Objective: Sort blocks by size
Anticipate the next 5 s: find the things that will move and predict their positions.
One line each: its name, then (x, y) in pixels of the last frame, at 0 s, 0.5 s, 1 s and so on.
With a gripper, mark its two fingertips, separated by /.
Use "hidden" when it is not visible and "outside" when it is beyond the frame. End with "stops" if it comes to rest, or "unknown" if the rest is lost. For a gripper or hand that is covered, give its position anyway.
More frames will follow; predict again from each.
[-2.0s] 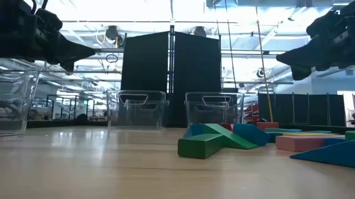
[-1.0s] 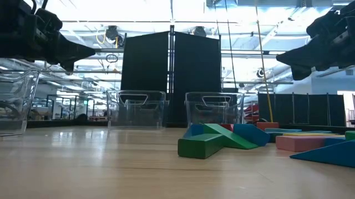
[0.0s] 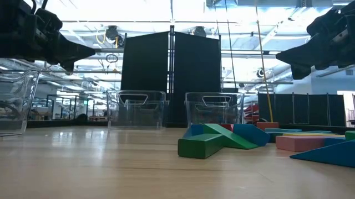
robot's left gripper: (94, 53)/(94, 53) (94, 53)/(94, 53) (95, 49)/(95, 49) (97, 52)/(97, 50) (101, 46)/(101, 43) (114, 44)/(114, 41) (131, 49)/(132, 47) (146, 43)/(147, 41) (152, 35)/(152, 33) (160, 52)/(161, 51) (162, 44)/(163, 44)
robot's right gripper: (277, 56)/(276, 57) (272, 49)/(272, 49) (270, 52)/(270, 53) (268, 54)/(270, 61) (265, 48)/(267, 56) (261, 50)/(263, 57) (263, 57)/(266, 64) (269, 70)/(270, 80) (299, 97)/(298, 105) (321, 118)/(312, 122) (323, 116)/(308, 114)

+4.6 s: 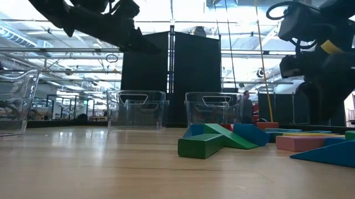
long blue rectangular block: (300, 137) (300, 137) (300, 137) (300, 137) (300, 137) (301, 136) (306, 129) (312, 123) (299, 111) (251, 93) (222, 79)
robot's left gripper: (161, 51)/(161, 50) (162, 44)/(163, 43) (163, 43)/(163, 42) (163, 43)/(163, 42) (162, 43)/(163, 43) (162, 44)/(163, 43) (162, 44)/(163, 43) (163, 43)/(163, 42) (166, 35)/(167, 33) (167, 28)/(169, 26) (167, 28)/(169, 27)
robot's right gripper: (323, 121)/(313, 124) (327, 118)/(309, 115) (334, 134)/(313, 128) (331, 140)/(311, 133) (332, 140)/(316, 134) (326, 140)/(319, 136) (326, 146)/(320, 142) (319, 138)/(315, 137) (284, 108)/(283, 110) (231, 84)/(233, 88) (214, 74)/(217, 77)

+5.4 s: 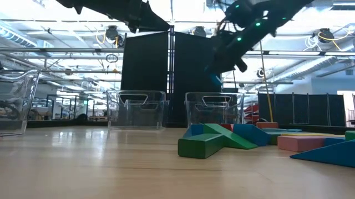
long blue rectangular block: (214, 77) (210, 104) hidden hidden hidden hidden hidden hidden hidden hidden hidden
robot's left gripper: (167, 28)/(169, 26) (167, 29)/(168, 27) (167, 28)/(168, 28) (167, 28)/(168, 27) (167, 28)/(168, 27) (167, 29)/(168, 28) (166, 30)/(168, 29) (166, 32)/(167, 31) (165, 34)/(166, 33) (165, 36)/(166, 35) (164, 36)/(165, 36)
robot's right gripper: (206, 74)/(210, 75) (201, 101)/(205, 102) (204, 107)/(208, 109) (204, 107)/(208, 108) (203, 107)/(209, 108) (202, 97)/(208, 99) (214, 73)/(219, 76) (227, 72)/(231, 75) (263, 74)/(264, 77) (304, 65)/(295, 69) outside/(352, 84)

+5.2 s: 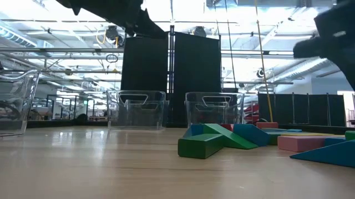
blue rectangular block: hidden hidden hidden hidden hidden (308, 97) (275, 93) (224, 80) (214, 82) (212, 91) (209, 103)
pink rectangular block: (309, 143) (309, 143) (309, 143) (309, 143) (309, 143) (303, 144) (300, 144) stops
robot's right gripper: outside outside outside outside outside (330, 111)/(322, 109) (267, 95)/(264, 95) (211, 76)/(212, 76) (206, 79)/(207, 78) (210, 90)/(212, 91) (206, 100)/(208, 101)

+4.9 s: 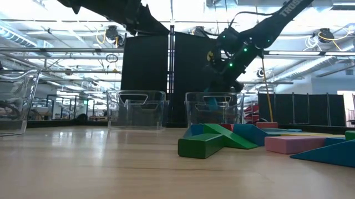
blue rectangular block: (210, 100) (206, 113) (209, 120) stops
robot's left gripper: (167, 33)/(168, 32) (167, 33)/(168, 32) (167, 34)/(168, 33) (166, 36)/(167, 35) (166, 36)/(167, 35) (166, 36)/(167, 35) (159, 49)/(159, 46) (171, 57)/(170, 54) (182, 89)/(180, 89) (178, 75)/(169, 62) (179, 68)/(182, 45)
robot's right gripper: (206, 98)/(208, 99) (203, 106)/(206, 107) (201, 105)/(205, 106) (216, 88)/(220, 89) (245, 78)/(247, 80) (256, 76)/(256, 78) (276, 71)/(273, 75) (308, 108)/(299, 108) (313, 116)/(303, 115) (299, 114)/(289, 112) (287, 111)/(283, 110)

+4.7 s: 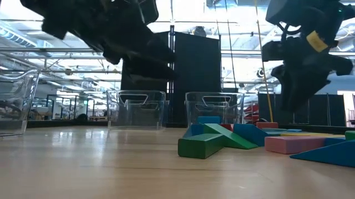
green rectangular block: (201, 145) (201, 145) (201, 145) (201, 145) (201, 145) (201, 145) (201, 145) (196, 145) (184, 138) (179, 140) (185, 115)
robot's left gripper: (177, 76)/(175, 58) (177, 86)/(184, 66) (197, 106)/(217, 92) (193, 133)/(218, 123) (193, 135)/(219, 125) (198, 115)/(225, 106) (192, 102)/(223, 89) (184, 129)/(217, 129) (164, 138)/(192, 145) (170, 139)/(183, 144) (179, 109)/(186, 110)
robot's right gripper: (288, 111)/(282, 109) (288, 111)/(285, 110) (289, 111)/(286, 110) (291, 112)/(288, 111) (291, 112)/(288, 111) (291, 112)/(288, 111) (296, 114)/(292, 112) (292, 113)/(289, 111) (292, 113)/(290, 111) (292, 113)/(290, 112) (286, 110)/(285, 110)

